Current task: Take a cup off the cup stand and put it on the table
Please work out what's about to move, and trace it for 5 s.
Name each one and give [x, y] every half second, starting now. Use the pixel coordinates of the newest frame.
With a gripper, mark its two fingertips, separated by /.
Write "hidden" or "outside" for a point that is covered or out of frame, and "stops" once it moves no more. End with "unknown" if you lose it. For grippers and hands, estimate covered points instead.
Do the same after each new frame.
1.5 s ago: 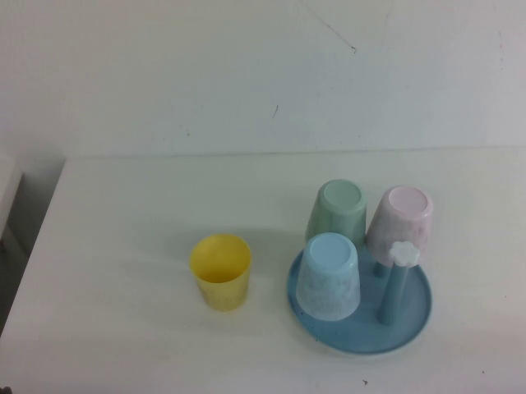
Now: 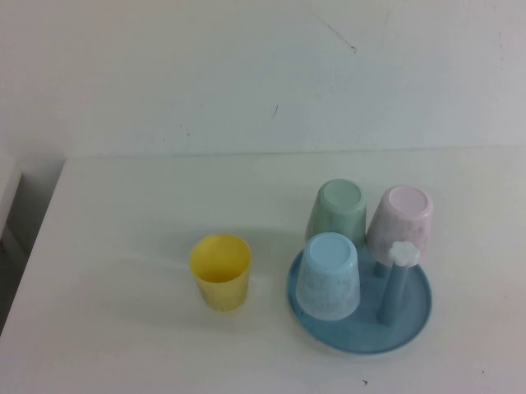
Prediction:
pink cup: [400, 225] [400, 225] [400, 225] [400, 225] [400, 225] [407, 191] [414, 154] [410, 114] [366, 61] [302, 33] [254, 32]
blue cup stand: [361, 291] [361, 291] [361, 291] [361, 291] [361, 291] [367, 282] [374, 271] [379, 263] stops
green cup: [337, 218] [337, 218] [337, 218] [337, 218] [337, 218] [343, 211] [349, 204] [353, 198] stops
light blue cup: [328, 277] [328, 277] [328, 277] [328, 277] [328, 277] [338, 268] [349, 259] [357, 251] stops
robot's left gripper: outside outside [78, 219]/[78, 219] [200, 238]/[200, 238] [243, 250]/[243, 250] [243, 250]/[243, 250] [243, 240]/[243, 240] [266, 220]/[266, 220] [289, 129]/[314, 122] [208, 75]/[232, 38] [217, 76]/[240, 44]
robot's right gripper: outside outside outside [474, 193]/[474, 193] [400, 197]/[412, 173] [389, 215]/[405, 181] [398, 212]/[409, 184] [418, 103]/[437, 72] [370, 49]/[392, 28] outside [262, 4]/[274, 7]

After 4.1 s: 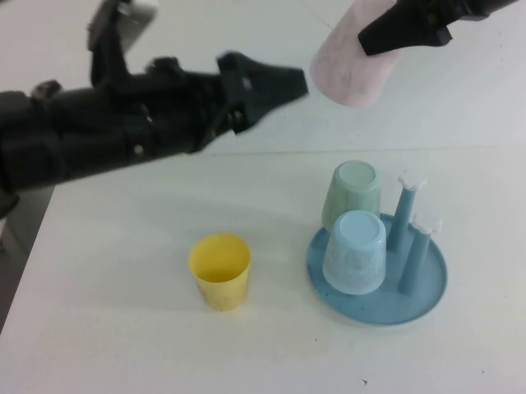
pink cup: [357, 51] [289, 29] [246, 34] [232, 50] [240, 69] [222, 150] [215, 243] [229, 318] [229, 339] [240, 341] [251, 344]
robot's left gripper: [266, 102]/[299, 81] [213, 76]/[237, 41] [220, 74]/[239, 48] [237, 69]/[240, 67] [244, 71]/[244, 70] [239, 187]/[240, 187] [206, 261]/[207, 261] [242, 339]/[243, 340] [237, 362]/[238, 363] [233, 355]/[250, 371] [261, 333]/[280, 350]
robot's right gripper: [365, 44]/[386, 25] outside [255, 6]/[267, 9] [249, 3]/[261, 11] outside outside outside outside outside stops

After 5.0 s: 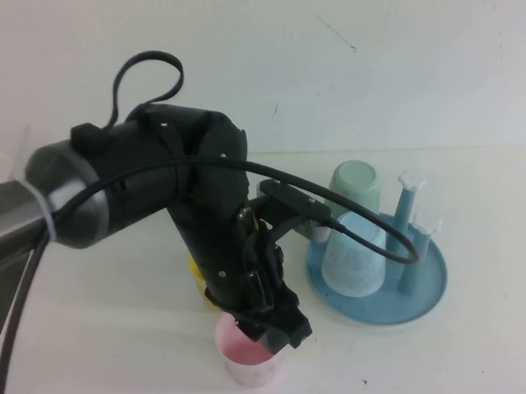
robot's left gripper: [261, 333]/[280, 350] [292, 212]/[293, 212] [188, 215]/[189, 216] [144, 268]/[144, 269] [147, 280]/[147, 280] [149, 302]/[149, 302] [10, 288]/[10, 288] outside outside stops

